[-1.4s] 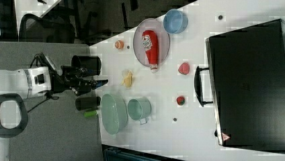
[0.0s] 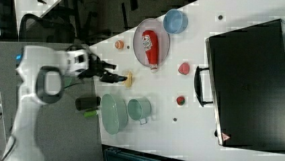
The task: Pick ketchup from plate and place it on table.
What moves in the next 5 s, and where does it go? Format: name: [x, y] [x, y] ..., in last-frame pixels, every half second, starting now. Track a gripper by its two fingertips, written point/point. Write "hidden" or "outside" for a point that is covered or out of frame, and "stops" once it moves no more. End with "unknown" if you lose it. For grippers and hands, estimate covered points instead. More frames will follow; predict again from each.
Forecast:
red ketchup bottle: [151, 49] [151, 49] [151, 49] [149, 49] [148, 47] [148, 46] [125, 51] [117, 62] [132, 80] [155, 90] [169, 96]
black two-finger gripper: [116, 67]/[127, 78] [130, 60]/[141, 68] [144, 53]/[155, 57] [150, 51]/[159, 52] [149, 50]/[158, 51] [148, 50]/[156, 51] [125, 56]/[133, 56] [117, 67]/[125, 68] [132, 85]/[140, 87] [154, 95]/[162, 96] [160, 98]/[170, 100]

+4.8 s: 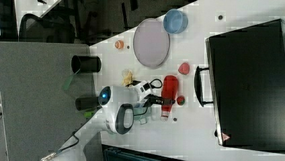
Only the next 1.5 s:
black two-finger gripper: [167, 101]/[175, 102] [149, 93]/[162, 98] [115, 88]/[124, 100] [81, 86]/[83, 105]

